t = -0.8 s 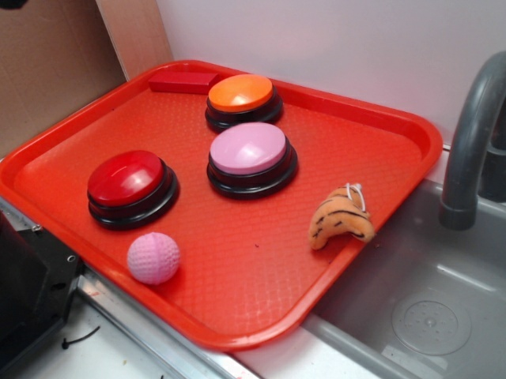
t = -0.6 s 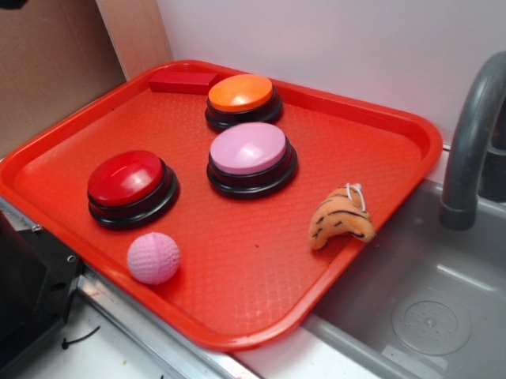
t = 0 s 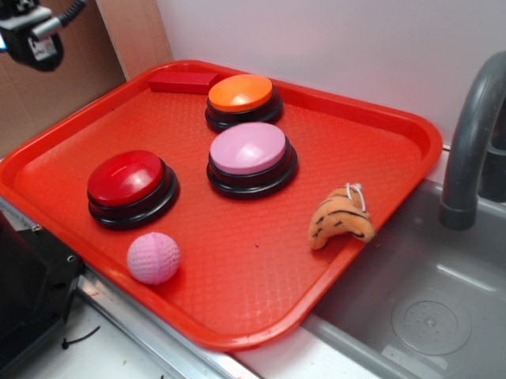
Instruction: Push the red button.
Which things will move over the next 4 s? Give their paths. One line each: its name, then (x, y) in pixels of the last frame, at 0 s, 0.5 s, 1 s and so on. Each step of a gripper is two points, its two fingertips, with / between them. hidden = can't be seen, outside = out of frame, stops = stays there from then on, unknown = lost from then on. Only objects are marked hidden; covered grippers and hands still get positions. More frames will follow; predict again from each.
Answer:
robot's right gripper: (16, 51)/(55, 63) (55, 99)/(90, 115) (94, 133)/(126, 157) (116, 155)/(145, 181) (117, 156)/(147, 183) (96, 132)/(128, 158) (87, 108)/(120, 132) (79, 83)/(114, 105) (70, 68)/(107, 88)

